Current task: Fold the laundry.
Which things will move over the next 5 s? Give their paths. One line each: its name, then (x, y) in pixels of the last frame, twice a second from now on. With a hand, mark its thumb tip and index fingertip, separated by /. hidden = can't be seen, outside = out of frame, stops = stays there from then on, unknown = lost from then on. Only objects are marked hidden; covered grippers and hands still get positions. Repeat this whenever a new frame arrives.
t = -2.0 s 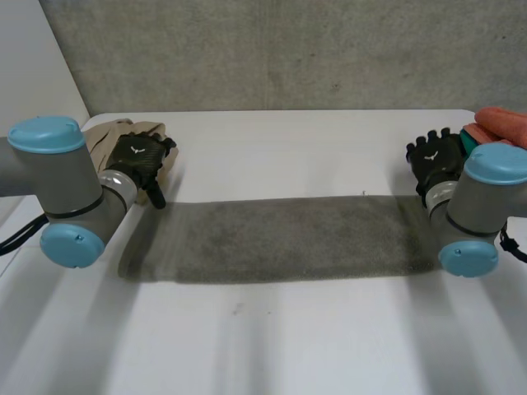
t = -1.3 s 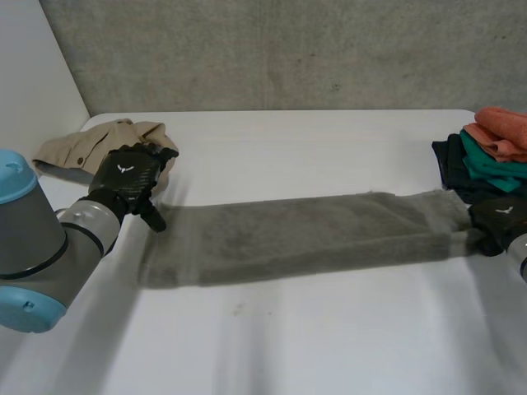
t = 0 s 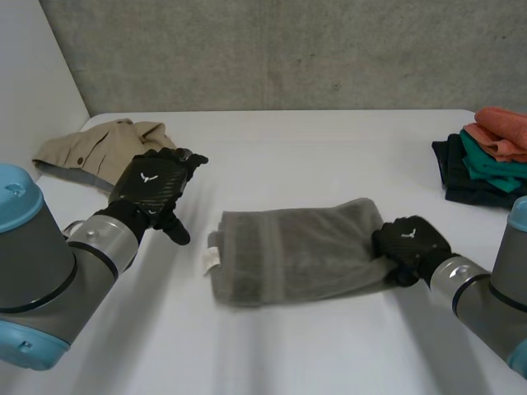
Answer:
grey towel: (301, 253) (281, 260) (277, 263) (279, 250) (286, 214) (294, 178) (371, 109) (502, 129) stops
left robot hand: (185, 241)/(207, 160) (198, 232)/(219, 146) (236, 264)/(252, 183) (245, 291)/(255, 214) (253, 263)/(280, 174) (262, 235)/(306, 133) (268, 192)/(323, 82) (283, 215)/(333, 112) (290, 207)/(348, 91) (214, 53)/(259, 0) (114, 168)/(126, 108)
right robot hand: (395, 278)/(377, 249) (314, 233)/(299, 182) (312, 261)/(297, 187) (317, 273)/(299, 213) (318, 231)/(304, 180) (319, 190)/(308, 147) (364, 103)/(354, 62) outside outside outside (352, 258)/(319, 189)

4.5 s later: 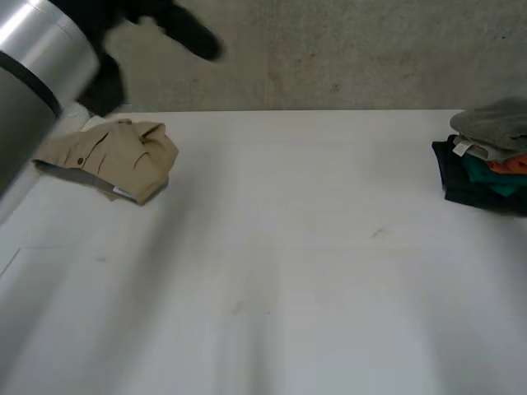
khaki shorts: (112, 159) (112, 159) (118, 134) (276, 240) (270, 240) (266, 208) (280, 206) (282, 208) (278, 207) (262, 156) (281, 111)
left robot hand: (214, 53)/(259, 0) (114, 168)/(126, 108) (114, 109)/(111, 82) (310, 264)/(341, 184) (217, 214)/(247, 149) (196, 180)/(207, 154) (233, 262)/(253, 197) (186, 247)/(201, 173) (181, 227)/(189, 189) (147, 107)/(152, 77) (148, 89)/(159, 49)
right robot hand: outside (352, 258)/(319, 189) (371, 245)/(343, 174) (415, 212)/(411, 137) (355, 295)/(340, 218) (357, 235)/(344, 186) (339, 173)/(320, 113) (361, 235)/(337, 162) (346, 241)/(330, 197) (386, 110)/(373, 79) (408, 59)/(389, 23)

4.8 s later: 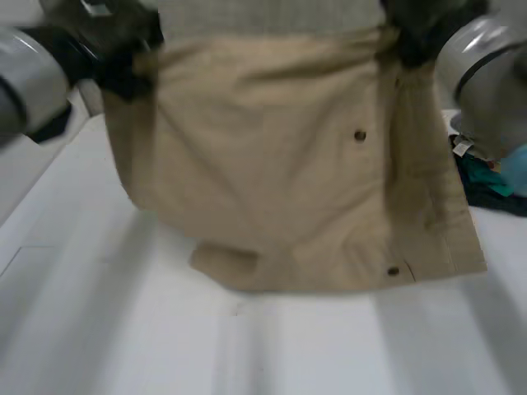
khaki shorts: (295, 160) (259, 37) (254, 185) (270, 303) (265, 303) (264, 301) (264, 300) (262, 296) (260, 291) (258, 288) (257, 286)
left robot hand: (148, 89)/(159, 49) outside (177, 249)/(194, 221) (169, 393)/(184, 370) (207, 236)/(231, 200) (175, 258)/(203, 221) (142, 279)/(176, 243) (149, 324)/(177, 299) (166, 375)/(186, 365) (174, 369)/(200, 334) (172, 345)/(208, 279)
right robot hand: (408, 59)/(389, 23) outside (332, 206)/(312, 171) (394, 352)/(372, 336) (375, 329)/(350, 304) (371, 330)/(346, 306) (367, 331)/(342, 307) (367, 316)/(346, 293) (368, 297)/(350, 277) (368, 285)/(352, 264) (371, 279)/(354, 255)

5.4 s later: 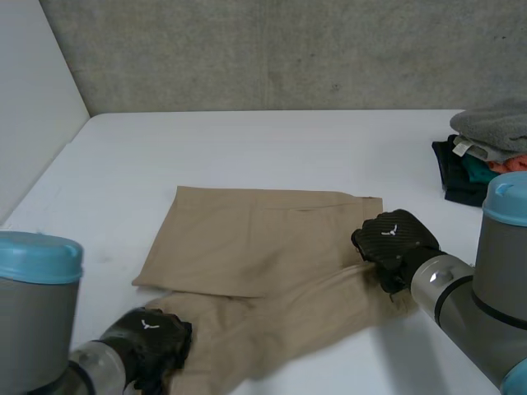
grey towel: (501, 130) (501, 130) (501, 130) (501, 130) (501, 130) (501, 130) (501, 130) (501, 130) (501, 130) (501, 130) (497, 143)
khaki shorts: (259, 285) (267, 253) (276, 221) (299, 221) (338, 221) (301, 235) (296, 238) (295, 239) (307, 180) (349, 80) (474, 100)
left robot hand: (158, 393)/(183, 360) (174, 291)/(192, 241) (190, 189)/(201, 121) (188, 203)/(205, 119) (190, 220)/(207, 132) (254, 192)/(280, 107) (255, 235)/(282, 163) (281, 253)/(355, 157) (281, 230)/(354, 118) (270, 189)/(333, 62) (280, 209)/(341, 93)
right robot hand: (377, 276)/(359, 249) (371, 221)/(359, 174) (366, 167)/(359, 99) (368, 217)/(345, 160) (356, 206)/(331, 170) (331, 189)/(319, 109) (360, 219)/(337, 149) (320, 294)/(302, 213) (327, 214)/(312, 151) (380, 70)/(367, 41) outside

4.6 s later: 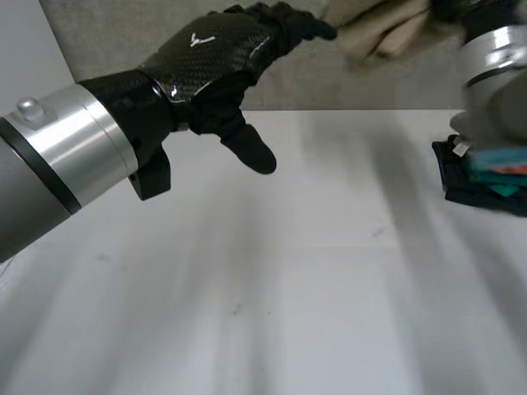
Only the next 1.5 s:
grey towel: (501, 130) (496, 146) (497, 155) (497, 155)
khaki shorts: (395, 21) (494, 119) (496, 126) (494, 128)
left robot hand: (269, 168)/(335, 35) (282, 219)/(343, 108) (296, 225)/(366, 104) (186, 33)/(231, 0)

